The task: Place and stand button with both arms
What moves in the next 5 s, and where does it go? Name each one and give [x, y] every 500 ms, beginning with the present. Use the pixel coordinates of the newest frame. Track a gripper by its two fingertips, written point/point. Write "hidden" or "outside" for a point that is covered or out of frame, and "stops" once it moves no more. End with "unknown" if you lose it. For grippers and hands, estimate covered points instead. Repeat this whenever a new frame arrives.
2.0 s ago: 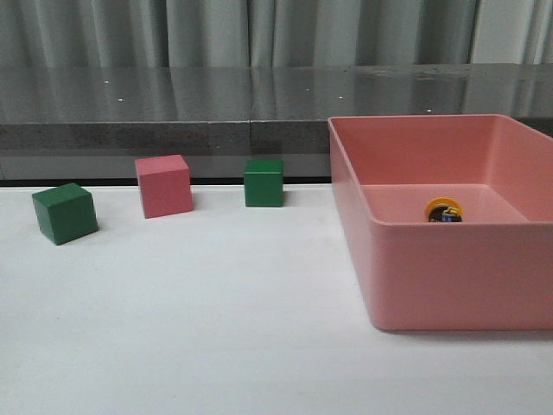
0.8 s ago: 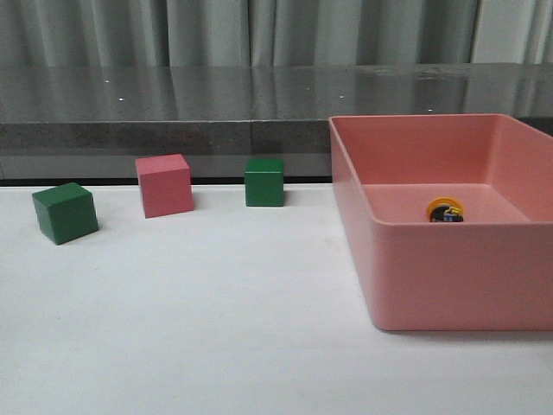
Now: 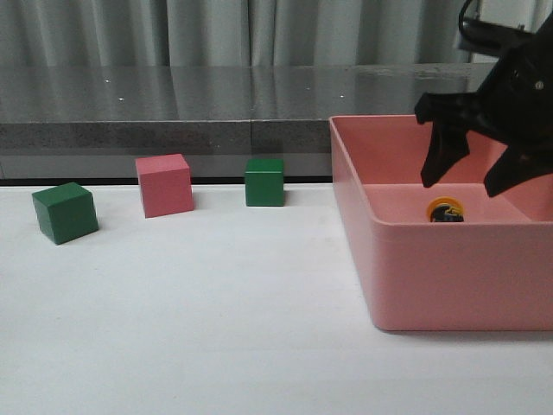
yellow-capped push button: [445, 216] [448, 219] [324, 73] [218, 206] [185, 261] stops
robot's right gripper: [439, 174]/[491, 182] [445, 222]/[474, 227] [326, 74]/[348, 73] [187, 209]/[194, 193] [192, 259]/[197, 241] [180, 202]/[192, 186] outside outside outside outside outside

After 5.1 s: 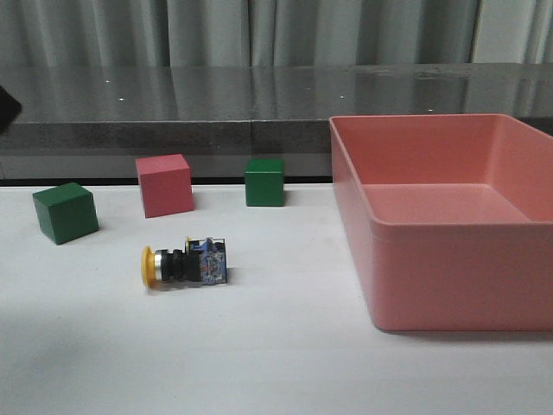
yellow-capped push button: [184, 264] [184, 264] [184, 264] [187, 265] [151, 186] [127, 198] [121, 226] [123, 237] [120, 242] stops
robot's left gripper: outside [137, 155]/[148, 189] [183, 236]/[191, 271] [190, 272]/[196, 293] [150, 209]/[149, 230] [99, 178]/[83, 202] [117, 207]/[102, 232] [125, 200]/[100, 238] [39, 125]/[32, 152] outside outside

